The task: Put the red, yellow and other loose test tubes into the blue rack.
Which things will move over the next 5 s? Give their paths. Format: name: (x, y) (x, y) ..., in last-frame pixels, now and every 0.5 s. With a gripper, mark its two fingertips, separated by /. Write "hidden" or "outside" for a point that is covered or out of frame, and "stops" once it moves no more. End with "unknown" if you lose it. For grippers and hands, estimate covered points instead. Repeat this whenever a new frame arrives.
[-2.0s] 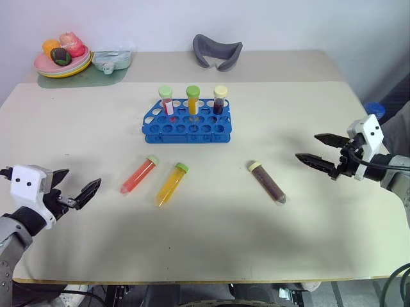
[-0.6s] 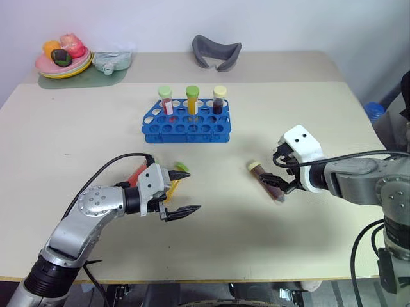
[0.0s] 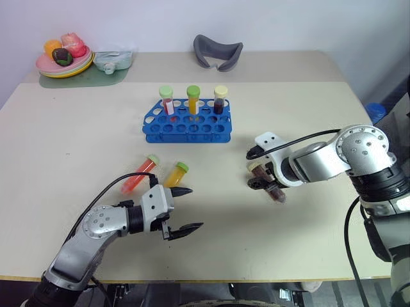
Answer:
dark brown test tube with cream cap: (266, 182) (266, 182) (264, 182) (237, 121) (214, 102) (214, 104) (215, 112) (217, 120) (217, 120) (217, 120) (222, 120)
left gripper: (193, 191)/(204, 223) (190, 187)/(202, 219) (192, 182)/(203, 214) (169, 162)/(187, 187) (158, 138)/(182, 155) (159, 137)/(184, 153) (160, 136)/(186, 152) (158, 137)/(183, 155) (168, 139)/(193, 157) (156, 168)/(181, 184) (162, 173)/(187, 187)
right gripper: (249, 184)/(271, 167) (256, 179)/(267, 170) (255, 178)/(266, 171) (225, 119)/(239, 110) (204, 97)/(221, 93) (204, 101)/(221, 97) (201, 106)/(224, 100) (211, 116)/(238, 94) (236, 183)/(244, 150) (238, 201)/(241, 165) (232, 206)/(234, 168)

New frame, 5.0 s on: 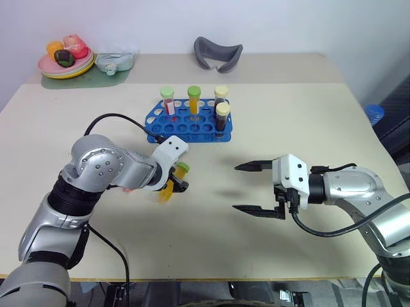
yellow test tube with green cap: (173, 183) (171, 182) (170, 176) (173, 148) (175, 121) (183, 110) (195, 109) (195, 111) (194, 122) stops
left gripper: (162, 173)/(187, 187) (166, 174)/(182, 183) (170, 167)/(182, 171) (173, 136)/(185, 141) (175, 105)/(188, 110) (180, 95)/(194, 98) (189, 97)/(205, 99) (188, 99)/(204, 101) (182, 91)/(213, 102) (160, 118)/(189, 130) (139, 144)/(164, 157)
right gripper: (232, 206)/(234, 168) (231, 207)/(233, 169) (230, 207)/(232, 169) (227, 204)/(230, 166) (225, 202)/(229, 164) (218, 189)/(227, 155) (211, 178)/(225, 147) (213, 177)/(227, 146) (211, 175)/(226, 145) (219, 179)/(233, 148) (227, 183)/(239, 152)

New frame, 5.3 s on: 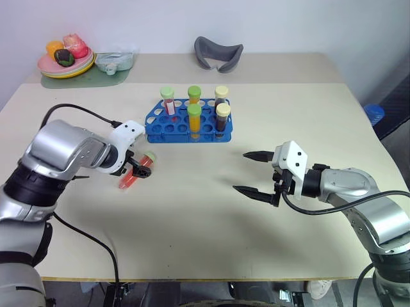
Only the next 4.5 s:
red test tube with pale green cap: (136, 171) (136, 171) (130, 172) (138, 99) (155, 102) (166, 109) (168, 114) (167, 118) (167, 122) (167, 123)
left gripper: (126, 160)/(150, 174) (130, 160)/(149, 171) (129, 163)/(140, 170) (129, 87)/(148, 91) (147, 91)/(164, 91) (159, 98)/(175, 99) (160, 103)/(176, 104) (158, 107)/(175, 108) (133, 96)/(165, 106) (86, 130)/(120, 143)
right gripper: (232, 186)/(243, 155) (231, 187)/(242, 156) (227, 187)/(238, 156) (223, 174)/(238, 145) (218, 173)/(234, 145) (217, 172)/(234, 144) (217, 172)/(233, 144) (217, 173)/(233, 145) (231, 170)/(247, 141) (275, 164)/(294, 142)

